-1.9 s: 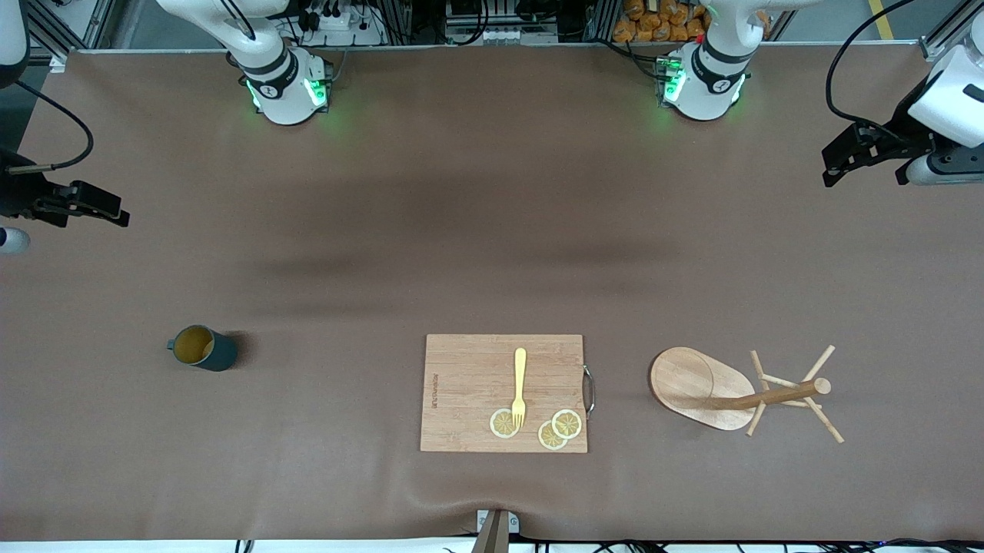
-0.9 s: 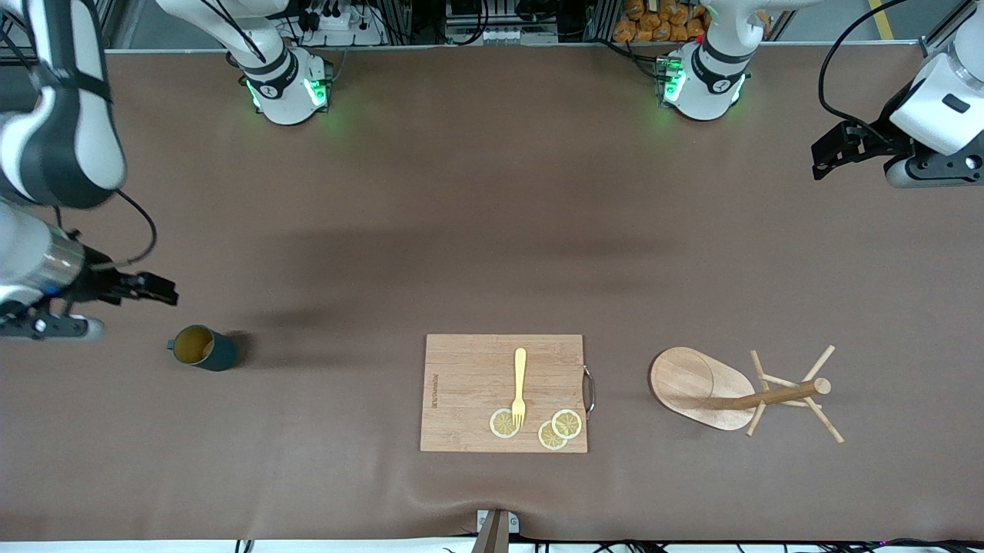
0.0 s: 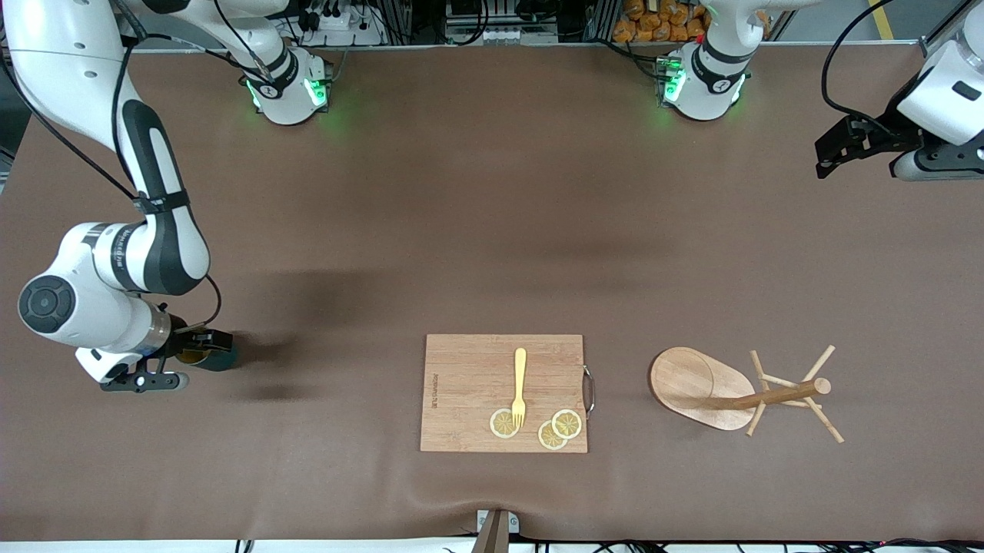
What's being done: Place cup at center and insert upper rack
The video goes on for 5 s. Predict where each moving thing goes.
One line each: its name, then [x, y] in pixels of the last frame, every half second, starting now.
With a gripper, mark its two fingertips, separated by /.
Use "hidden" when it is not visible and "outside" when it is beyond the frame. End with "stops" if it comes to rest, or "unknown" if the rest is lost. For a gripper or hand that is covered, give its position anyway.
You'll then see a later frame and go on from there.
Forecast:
dark teal cup: [203, 347] [203, 347] [203, 347] [205, 350] [216, 361] [257, 353] [351, 312] [436, 272] [483, 236] [505, 210] [511, 199]
robot's left gripper: [821, 174]/[888, 172] [826, 174]/[893, 172] [826, 174]/[894, 171] [822, 174]/[890, 173] [816, 178]/[882, 177] [816, 181]/[882, 179] [817, 182]/[883, 179] [817, 183]/[883, 180] [813, 189]/[877, 185] [809, 195]/[872, 192] [807, 197]/[870, 192]
robot's right gripper: [181, 348]/[226, 347] [187, 346]/[230, 345] [202, 347]/[227, 344] [216, 344]/[218, 343] [220, 351]/[221, 351] [263, 348]/[265, 348] [373, 302]/[375, 302] [448, 259]/[450, 259] [502, 223]/[503, 223] [523, 193]/[525, 193] [527, 188]/[529, 187]

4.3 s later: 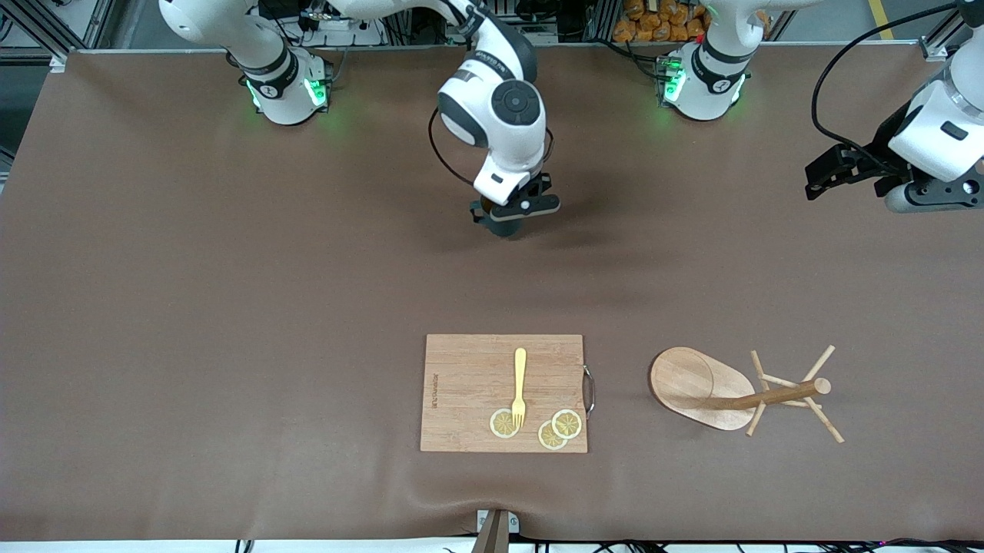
dark teal cup: [503, 214] [509, 203] [514, 193] stops
robot's left gripper: [811, 195]/[874, 191] [808, 196]/[871, 192] [806, 199]/[868, 193] [801, 209]/[862, 203] [800, 211]/[859, 202] [791, 211]/[850, 200] [764, 208]/[821, 193] [692, 194]/[745, 172] [585, 179]/[632, 150] [506, 166]/[546, 132] [460, 160]/[493, 127]
robot's right gripper: [517, 203]/[519, 202] [525, 189]/[527, 189] [531, 181]/[533, 181] [529, 182]/[532, 182] [524, 183]/[539, 181] [517, 200]/[551, 196] [461, 225]/[510, 222] [339, 256]/[394, 253] [186, 279]/[243, 279] [84, 275]/[141, 279] [55, 258]/[110, 265]

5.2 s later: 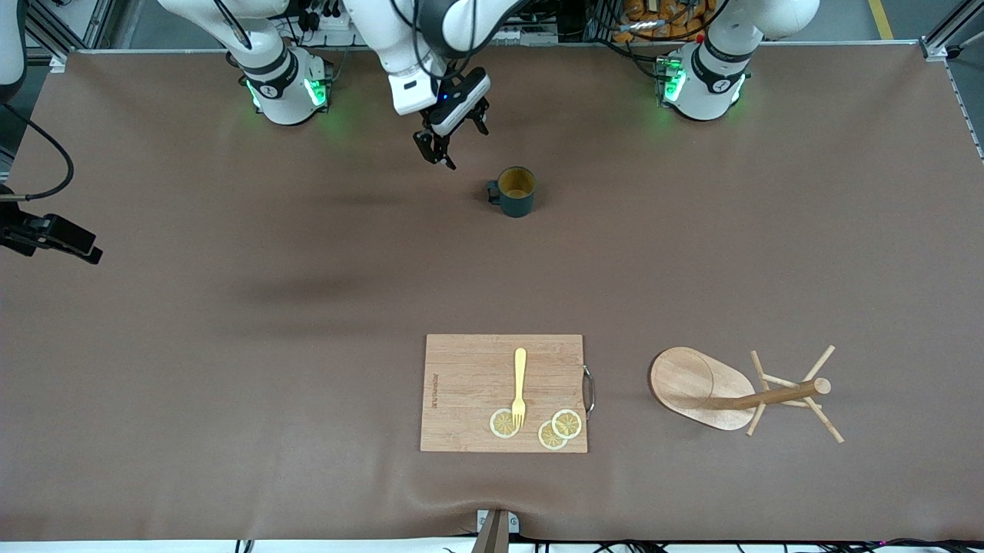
dark teal cup: [514, 192] [514, 192] [514, 192] [514, 192] [514, 193] [514, 193] [513, 193] [506, 194] [504, 205] [523, 227] [573, 264]
robot's left gripper: [453, 164]/[482, 132] [450, 186]/[474, 156] [462, 210]/[482, 180] [468, 208]/[484, 175] [482, 212]/[495, 178] [487, 208]/[496, 184] [492, 199]/[494, 192] [482, 197]/[485, 189] [470, 206]/[474, 198] [486, 222]/[491, 212] [530, 249]/[536, 239]
robot's right gripper: [37, 251]/[97, 259] [46, 249]/[106, 255] [67, 240]/[125, 247] [70, 237]/[128, 244] [84, 233]/[140, 239] [89, 226]/[143, 232] [91, 224]/[145, 230] [91, 224]/[145, 229] [92, 224]/[146, 229] [94, 225]/[148, 230] [90, 233]/[145, 238]

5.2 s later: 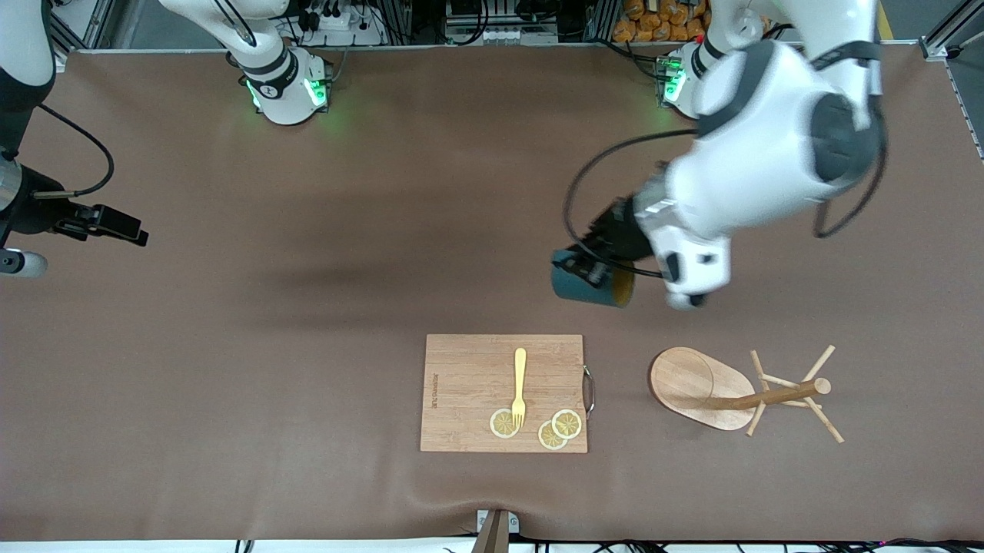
dark teal cup: [592, 278] [642, 310] [679, 325] [711, 338] [726, 344] [734, 352] [746, 357] [756, 360] [763, 363] [766, 366] [760, 377]
robot's left gripper: [560, 265]/[565, 254] [629, 298]/[632, 286] [700, 316]/[700, 304] [723, 326]/[721, 315] [748, 331]/[745, 321] [752, 338]/[749, 329] [765, 343]/[762, 334] [772, 346]/[768, 337] [782, 350]/[778, 341] [784, 351]/[779, 340] [799, 363]/[781, 328]

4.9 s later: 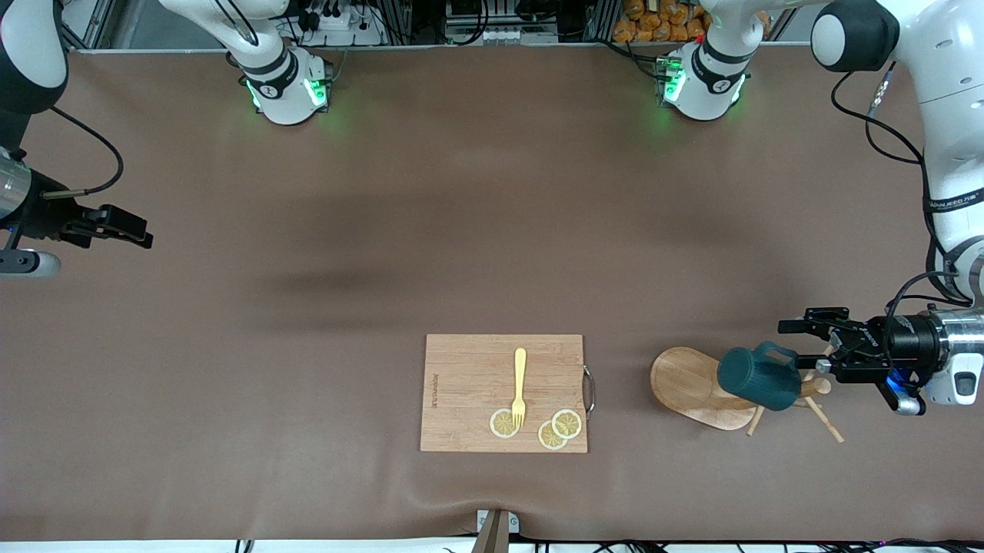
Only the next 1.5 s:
robot's left gripper: [797, 362]/[780, 329] [804, 355]/[796, 320] [808, 316]/[837, 294] [814, 278]/[866, 260]

